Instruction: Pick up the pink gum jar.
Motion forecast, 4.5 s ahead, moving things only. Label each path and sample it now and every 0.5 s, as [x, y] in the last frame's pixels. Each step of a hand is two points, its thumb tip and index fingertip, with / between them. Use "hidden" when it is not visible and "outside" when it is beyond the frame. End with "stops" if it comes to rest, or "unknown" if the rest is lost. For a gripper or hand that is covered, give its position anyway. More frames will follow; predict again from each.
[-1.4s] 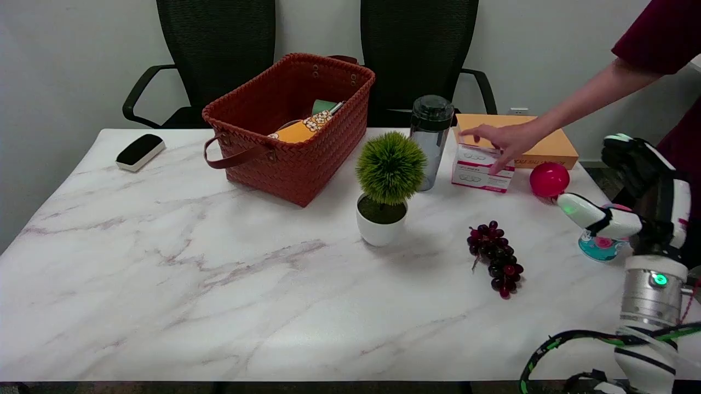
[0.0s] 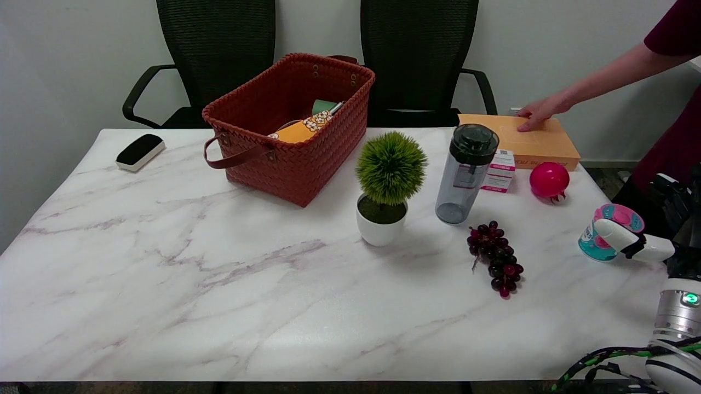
pink and teal gum jar: [611, 232] [611, 232] [611, 232] [611, 232] [611, 232] [615, 231] [616, 231] [612, 233] [604, 223] [593, 195]
flat orange box: [518, 141] [605, 119] [692, 96] hidden hidden hidden hidden hidden hidden hidden
white and black robot hand: [597, 224]/[656, 180] [591, 225]/[643, 184] [585, 225]/[631, 188] [581, 229]/[629, 195] [581, 227]/[627, 194] [588, 222]/[626, 194] [591, 219]/[619, 194] [583, 217]/[609, 196] [571, 203]/[598, 187] [561, 176]/[584, 158]

